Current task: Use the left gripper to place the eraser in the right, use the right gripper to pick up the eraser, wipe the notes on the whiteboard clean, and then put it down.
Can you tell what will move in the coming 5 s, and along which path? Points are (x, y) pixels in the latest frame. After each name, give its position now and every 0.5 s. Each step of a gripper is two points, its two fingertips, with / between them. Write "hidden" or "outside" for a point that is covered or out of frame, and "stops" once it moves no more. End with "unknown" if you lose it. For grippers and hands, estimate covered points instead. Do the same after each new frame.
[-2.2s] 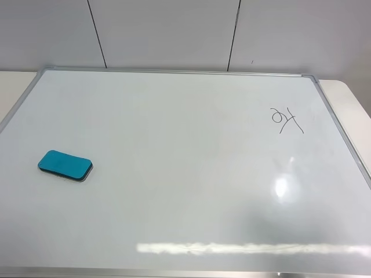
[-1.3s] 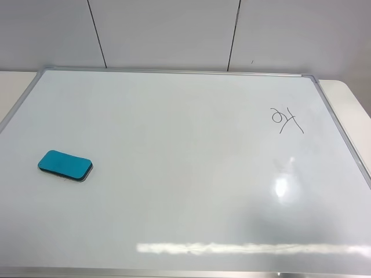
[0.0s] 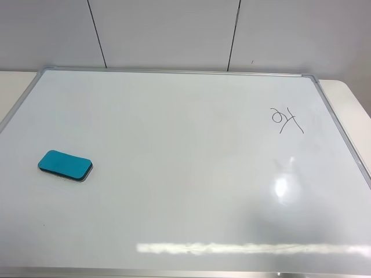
blue whiteboard eraser: (66, 166) (66, 166) (66, 166) (66, 166) (66, 166) (98, 166) (144, 171) (201, 178) (238, 179) (258, 182) (256, 182)
left gripper: outside outside (11, 145)/(16, 138) (37, 157)/(46, 147) (56, 170)/(68, 160) (90, 172)/(102, 162) (136, 178)/(151, 169) (194, 183)/(213, 177) (231, 184)/(254, 176) (251, 184)/(277, 178) (242, 157)/(279, 156)

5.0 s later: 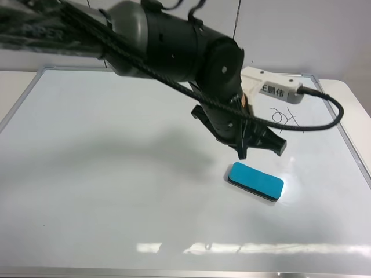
left gripper: (241, 155)/(279, 154) (166, 89)/(210, 102) (76, 36)/(129, 54) outside outside outside outside outside outside outside outside

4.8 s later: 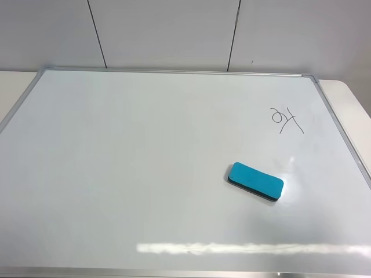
right gripper: outside outside (308, 141)/(301, 133) (287, 148)/(280, 140) (262, 160)/(256, 153) (253, 176)/(251, 165) (245, 191)/(253, 170) (245, 199)/(258, 170) (245, 201)/(259, 171) (246, 200)/(258, 174) (248, 198)/(258, 177)

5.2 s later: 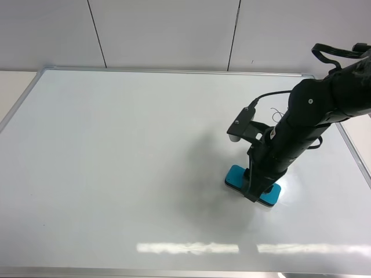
blue whiteboard eraser: (253, 186) (259, 165) (262, 151) (263, 140) (274, 131) (308, 126) (298, 122) (257, 116) (287, 112) (268, 114) (257, 114)
right gripper: (249, 197)/(257, 178) (252, 172)/(265, 158) (254, 154)/(269, 144) (254, 142)/(270, 134) (265, 132)/(282, 126) (299, 125)/(317, 121) (289, 121)/(307, 118) (248, 115)/(266, 111) (278, 111)/(296, 108) (258, 114)/(276, 109) (247, 115)/(265, 109)

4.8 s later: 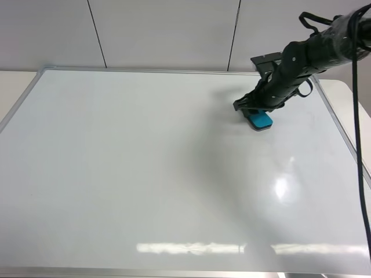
blue whiteboard eraser: (256, 115) (258, 113) (295, 108) (277, 106) (260, 103) (300, 153) (312, 162) (316, 167) stops
right gripper: (246, 116)/(264, 110) (249, 113)/(267, 108) (286, 108)/(304, 105) (268, 105)/(286, 100) (249, 101)/(268, 96) (287, 153)/(309, 147) (299, 162)/(321, 157) (291, 160)/(329, 155) (289, 158)/(331, 152) (311, 123)/(344, 119) outside

